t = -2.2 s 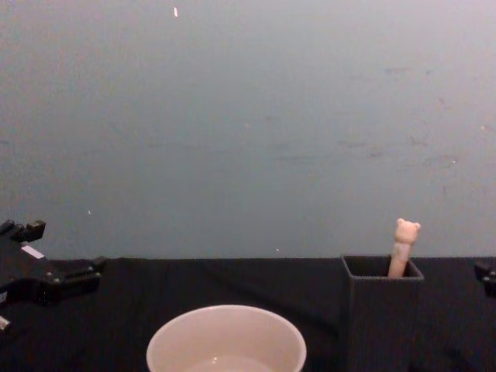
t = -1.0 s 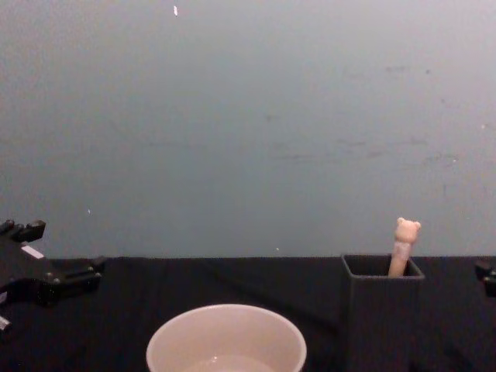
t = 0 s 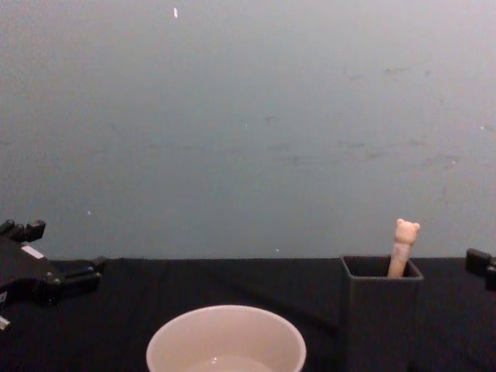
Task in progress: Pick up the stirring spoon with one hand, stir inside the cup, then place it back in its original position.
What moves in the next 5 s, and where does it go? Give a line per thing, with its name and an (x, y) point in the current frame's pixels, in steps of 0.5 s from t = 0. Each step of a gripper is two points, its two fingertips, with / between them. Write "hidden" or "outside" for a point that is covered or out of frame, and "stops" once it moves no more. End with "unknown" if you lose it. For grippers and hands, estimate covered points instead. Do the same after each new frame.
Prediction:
spoon with bear-shaped handle: (389, 301) (389, 301) (389, 301) (389, 301) (389, 301) (389, 301) (392, 300) (391, 296) (393, 259) (392, 196) (374, 151)
robot's right gripper: (472, 258)/outside (422, 242)/(468, 219) (391, 239)/(436, 220) (381, 241)/(426, 225) (380, 240)/(424, 226) (382, 239)/(420, 226) (394, 235)/(411, 230) (397, 234)/(407, 231) (395, 200)/(405, 198) (424, 104)/(434, 105) (396, 74)/(407, 76)

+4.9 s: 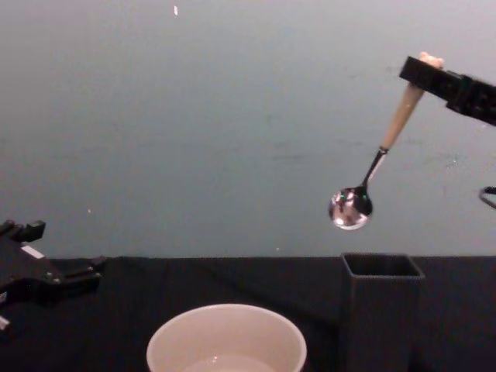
spoon with bear-shaped handle: (387, 144) (324, 181) (281, 256) (249, 297) (219, 312) (230, 309) (259, 301) (251, 327) (221, 330) (221, 313) (225, 323)
robot's right gripper: (408, 70)/(419, 72) (337, 106)/(347, 106) (276, 182)/(286, 177) (225, 253)/(235, 242) (194, 256)/(206, 245) (210, 235)/(221, 226) (251, 231)/(261, 223) (236, 260)/(246, 250) (194, 266)/(205, 256) (205, 241)/(216, 233) (238, 241)/(249, 233)

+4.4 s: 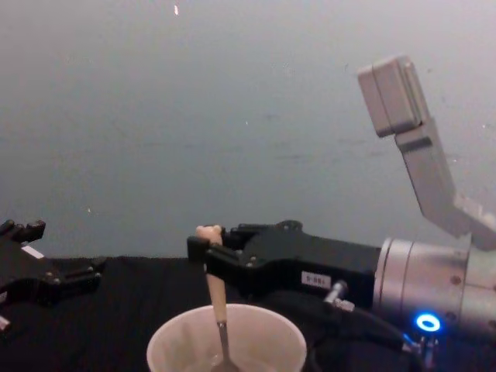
spoon with bear-shaped handle: (220, 312) (224, 321) (228, 331) (205, 317) (214, 297) (244, 290) (225, 301) (207, 312) (211, 317) (230, 316) (249, 315)
robot's right gripper: (196, 246)/(208, 238) (235, 239)/(246, 231) (221, 260)/(232, 250) (180, 250)/(192, 241) (194, 227)/(206, 219) (236, 215)/(247, 208) (223, 234)/(234, 225) (185, 251)/(197, 242) (190, 237)/(202, 230) (225, 230)/(237, 224) (234, 245)/(245, 238)

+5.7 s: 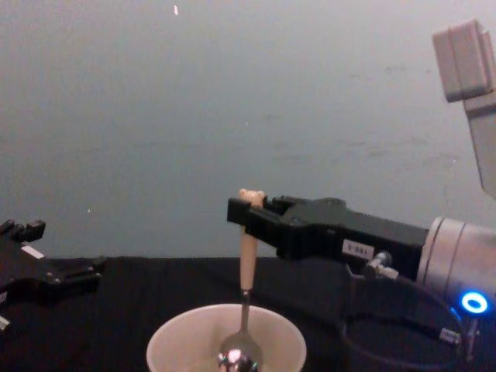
spoon with bear-shaped handle: (246, 285) (289, 229) (336, 176) (371, 167) (382, 200) (392, 232) (390, 268) (387, 290) (388, 296) (392, 297) (394, 298)
robot's right gripper: (237, 209)/(249, 205) (288, 152)/(299, 151) (345, 98)/(356, 100) (396, 77)/(408, 79) (407, 107)/(418, 108) (401, 155)/(412, 156) (395, 198)/(406, 198) (388, 226)/(400, 225) (389, 232)/(400, 231) (388, 231)/(401, 230) (375, 231)/(409, 228)

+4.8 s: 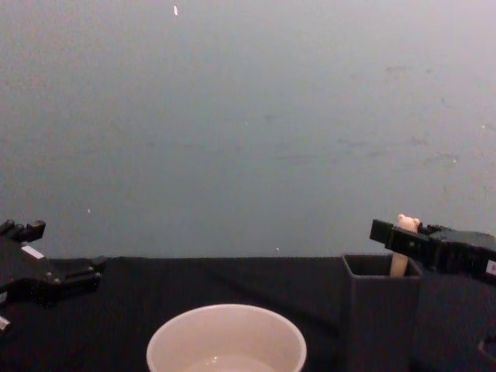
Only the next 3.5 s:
robot's right gripper: (380, 230)/(405, 228) (370, 232)/(416, 228) (381, 199)/(432, 194) (457, 192)/outside (464, 247)/outside (464, 244)/outside stops

